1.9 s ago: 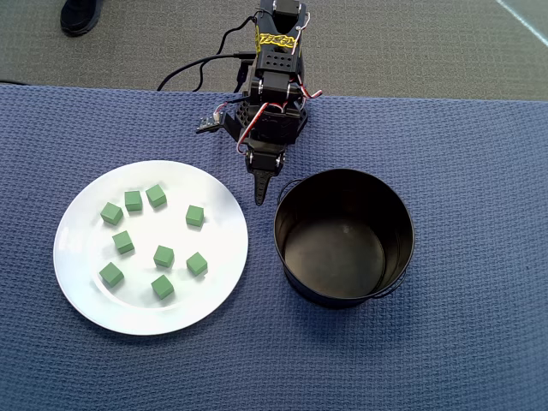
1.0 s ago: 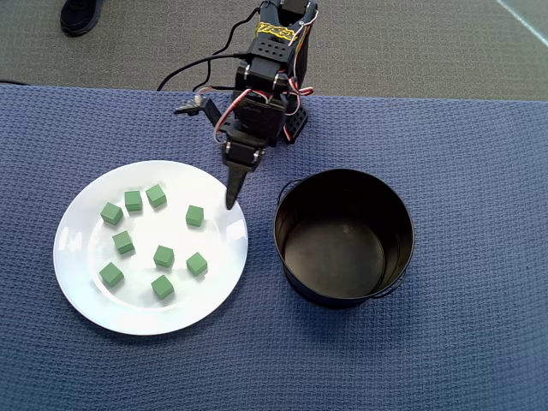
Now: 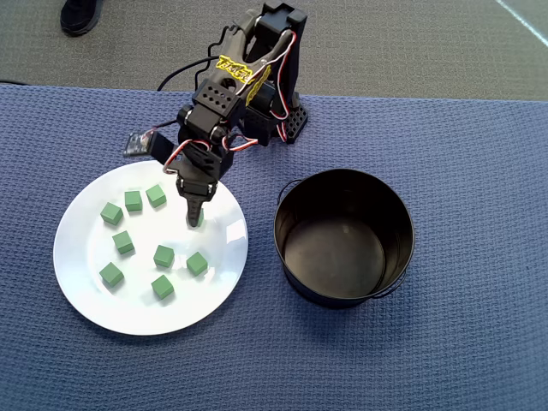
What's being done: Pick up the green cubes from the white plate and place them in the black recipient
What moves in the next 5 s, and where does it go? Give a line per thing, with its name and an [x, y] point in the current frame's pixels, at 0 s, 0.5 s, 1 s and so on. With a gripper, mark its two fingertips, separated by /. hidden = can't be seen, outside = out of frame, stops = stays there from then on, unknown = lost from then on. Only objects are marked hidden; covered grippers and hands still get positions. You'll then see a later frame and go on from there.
green cube: [195, 216] [195, 216] [195, 216] [195, 215] [198, 208] [228, 196] [304, 215] [330, 225] stops
gripper: [201, 200]/[198, 217] [190, 196]/[191, 214] [182, 204]/[183, 222] [197, 204]/[198, 221] [193, 204]/[192, 206] [242, 185]/[242, 188] [313, 211]/[315, 214] [327, 200]/[341, 222] [225, 222]/[231, 236] [191, 228]/[201, 248] [175, 231]/[191, 249]

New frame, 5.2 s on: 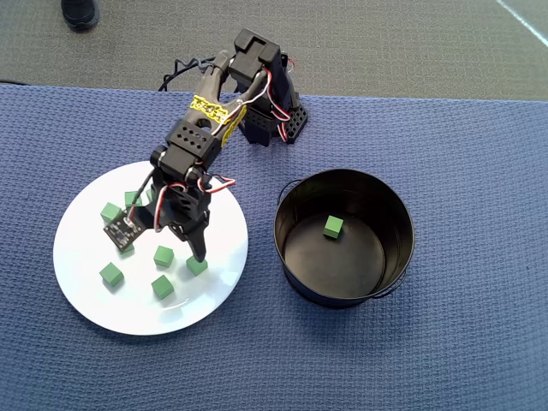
green cube: [197, 264] [197, 264] [197, 264] [197, 264] [192, 260] [221, 235] [285, 212] [316, 221] [311, 235] stops
gripper: [176, 236]/[192, 254] [191, 246]/[208, 263] [193, 250]/[209, 267] [191, 254]/[204, 267] [188, 258]/[191, 260] [201, 229]/[202, 232] [305, 197]/[307, 199] [315, 215]/[330, 234] [239, 221]/[245, 237] [154, 228]/[147, 243] [154, 228]/[136, 249]

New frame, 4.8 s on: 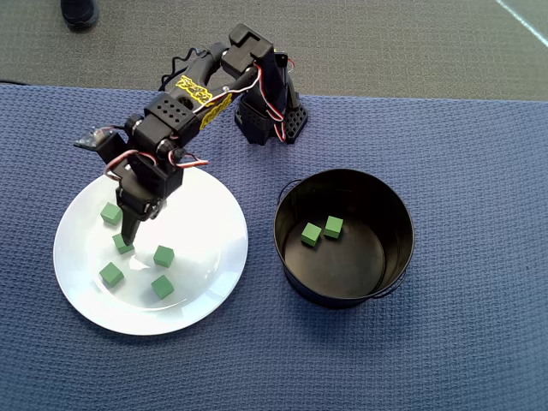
green cube: [164, 256] [164, 256] [164, 256] [164, 255] [164, 253] [164, 243] [227, 213] [314, 226] [335, 256] stops
gripper: [152, 223]/[138, 238] [157, 234]/[139, 256] [175, 242]/[168, 264] [175, 244]/[168, 266] [171, 244]/[169, 252] [167, 242]/[166, 245] [220, 206]/[219, 209] [326, 221]/[327, 223] [335, 223]/[347, 243] [212, 241]/[223, 260] [160, 264]/[180, 281]

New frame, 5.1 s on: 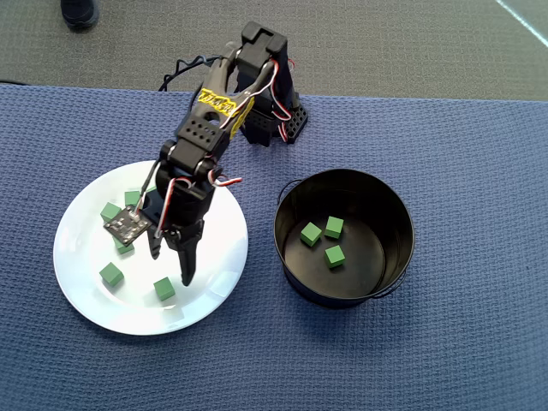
green cube: [164, 289] [164, 289] [164, 289] [164, 289] [174, 284] [225, 261] [276, 238] [314, 227] [298, 263] [295, 270] [295, 270]
gripper: [156, 263]/[176, 280] [143, 273]/[159, 291] [145, 273]/[155, 291] [151, 276]/[161, 294] [153, 280]/[157, 288] [150, 267]/[151, 270] [233, 223]/[235, 225] [317, 227]/[320, 229] [294, 231]/[308, 243] [132, 246]/[135, 262] [121, 250]/[138, 268]

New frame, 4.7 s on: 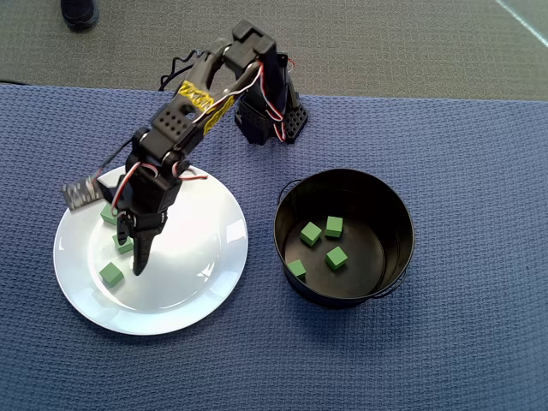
green cube: [111, 275] [111, 275] [111, 275] [110, 274] [104, 270] [112, 252] [169, 219] [269, 207] [317, 230] [337, 245] [340, 248]
gripper: [121, 248]/[130, 267] [113, 250]/[130, 267] [98, 254]/[115, 272] [95, 261]/[112, 278] [89, 267]/[92, 269] [106, 258]/[108, 260] [162, 217]/[164, 220] [266, 204]/[269, 206] [325, 218]/[329, 219] [293, 206]/[310, 216] [151, 212]/[151, 213]

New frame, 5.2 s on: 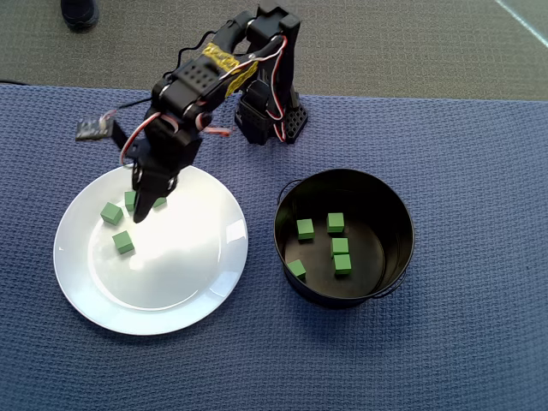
green cube: [123, 242] [123, 242] [123, 242] [123, 242] [124, 241] [141, 232] [210, 215] [282, 222] [322, 231] [314, 240] [306, 249]
gripper: [136, 213]/[136, 213] [113, 229]/[122, 242] [109, 236]/[119, 250] [114, 237]/[121, 250] [118, 241]/[123, 251] [127, 235]/[128, 238] [223, 208]/[224, 211] [309, 210]/[311, 212] [321, 211]/[342, 229] [234, 197]/[246, 208] [114, 209]/[127, 224]

